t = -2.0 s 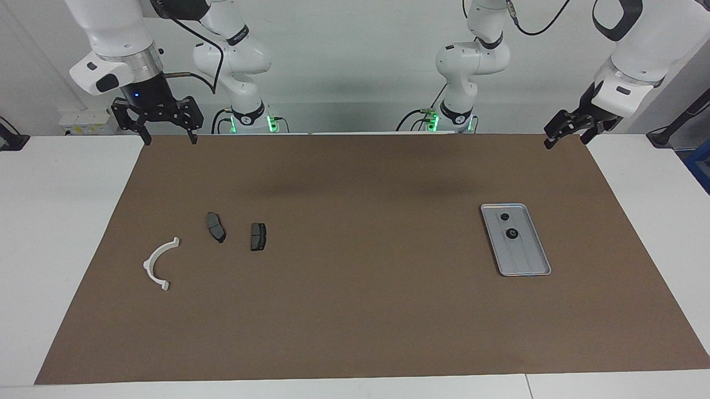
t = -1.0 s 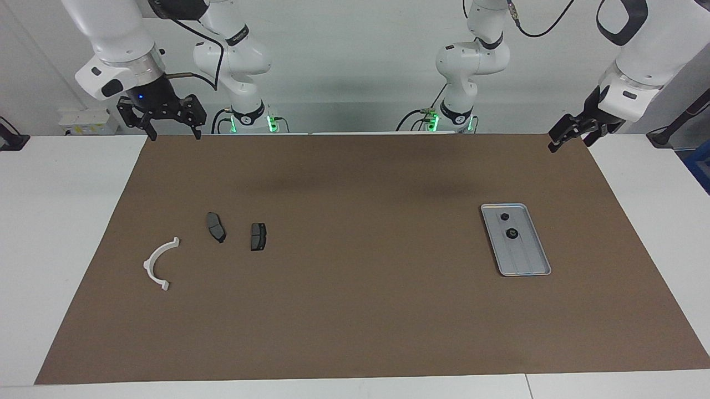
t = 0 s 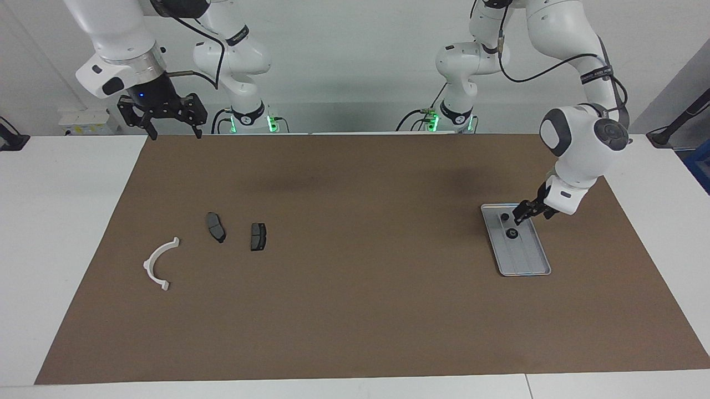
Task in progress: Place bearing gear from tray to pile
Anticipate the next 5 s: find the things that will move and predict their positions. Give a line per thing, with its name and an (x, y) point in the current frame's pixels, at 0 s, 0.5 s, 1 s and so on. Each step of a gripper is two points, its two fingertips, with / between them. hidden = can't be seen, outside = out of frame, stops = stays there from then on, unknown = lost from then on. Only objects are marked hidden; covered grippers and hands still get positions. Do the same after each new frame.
larger black bearing gear: (511, 233) (511, 233) (511, 233) (511, 233) (486, 234) (425, 230) (392, 230) stops
robot's left gripper: (520, 223)/(547, 217) (513, 234)/(534, 229) (506, 236)/(524, 232) (508, 236)/(521, 234) (505, 238)/(514, 235) (411, 232)/(420, 227) (391, 237)/(399, 232) (389, 237)/(398, 231) (429, 231)/(453, 219) (487, 218)/(514, 214) (495, 218)/(514, 216)
robot's right gripper: (156, 137)/(198, 136) (156, 137)/(197, 135) (156, 137)/(198, 136) (165, 139)/(208, 136) (165, 139)/(207, 136) (163, 136)/(205, 134) (160, 133)/(203, 131) (158, 132)/(202, 130) (158, 134)/(202, 131) (197, 136)/(236, 137) (264, 154)/(298, 159)

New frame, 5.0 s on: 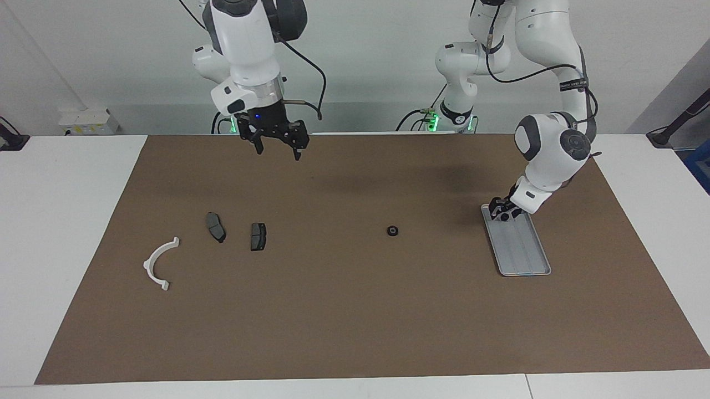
larger black bearing gear: (393, 231) (393, 231) (393, 231) (393, 231) (393, 231) (393, 231) (393, 231) (393, 231) (393, 231) (357, 233) (281, 233)
smaller black bearing gear: (505, 216) (505, 216) (505, 216) (505, 216) (505, 215) (511, 210) (522, 200) (521, 200) (515, 202) (488, 211) (433, 225)
robot's left gripper: (495, 218)/(514, 216) (501, 218)/(517, 216) (497, 218)/(514, 216) (497, 218)/(513, 216) (501, 217)/(508, 216) (512, 209)/(519, 209) (521, 201)/(528, 199) (520, 201)/(527, 199) (519, 203)/(525, 201) (507, 209)/(513, 207) (438, 227)/(444, 224)
robot's right gripper: (261, 152)/(295, 157) (318, 182)/(348, 190) (355, 200)/(384, 210) (371, 219)/(399, 230) (377, 221)/(405, 231) (379, 226)/(406, 236) (380, 227)/(405, 236) (386, 228)/(402, 234) (389, 229)/(399, 233) (366, 233)/(376, 237) (281, 228)/(295, 228)

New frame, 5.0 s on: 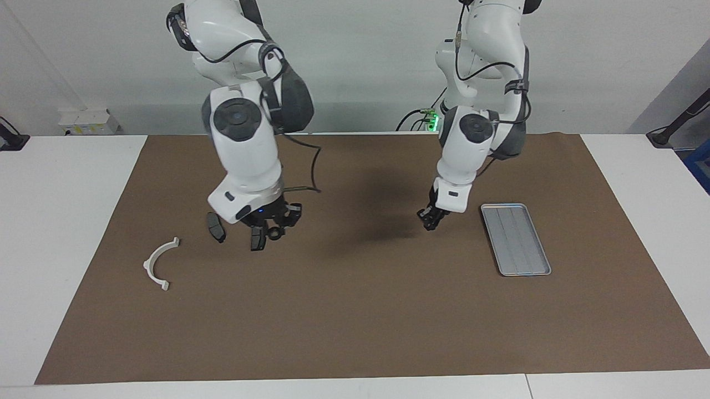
larger black bearing gear: (274, 233) (222, 257) (207, 279) (207, 289) stops
smaller black bearing gear: (428, 226) (402, 238) stops
robot's left gripper: (431, 229)/(436, 226) (403, 244)/(408, 240) (399, 243)/(406, 238) (434, 243)/(455, 226) (529, 157)/(554, 144) (548, 162)/(575, 150) (543, 162)/(572, 152) (546, 150)/(575, 141) stops
robot's right gripper: (271, 231)/(285, 231) (213, 260)/(227, 258) (201, 279)/(214, 276) (201, 289)/(213, 286) (200, 283)/(222, 278) (273, 232)/(307, 237) (340, 210)/(369, 221) (373, 220)/(401, 230) (385, 227)/(413, 237) (385, 234)/(412, 245) (392, 237)/(409, 243)

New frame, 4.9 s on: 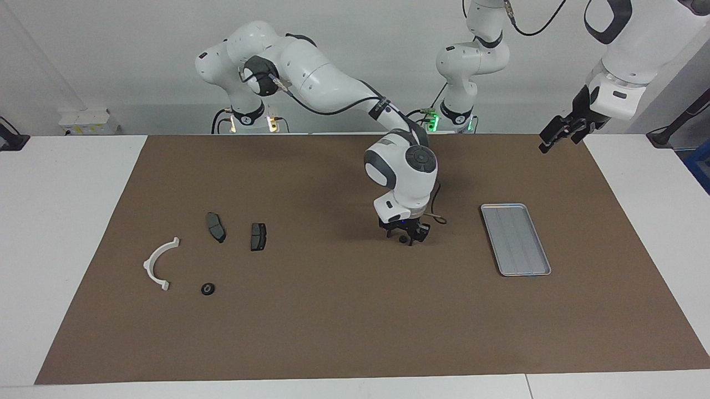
smaller black bearing gear: (403, 238) (403, 238) (371, 239) (298, 260) (249, 284) (245, 293) stops
robot's right gripper: (389, 236)/(411, 244) (397, 239)/(404, 242) (376, 239)/(384, 242) (284, 253)/(294, 253) (240, 290)/(248, 288) (241, 296)/(250, 294) (238, 295)/(255, 292) (222, 283)/(258, 277) (201, 258)/(239, 253) (163, 193)/(205, 190) (155, 139)/(197, 136)

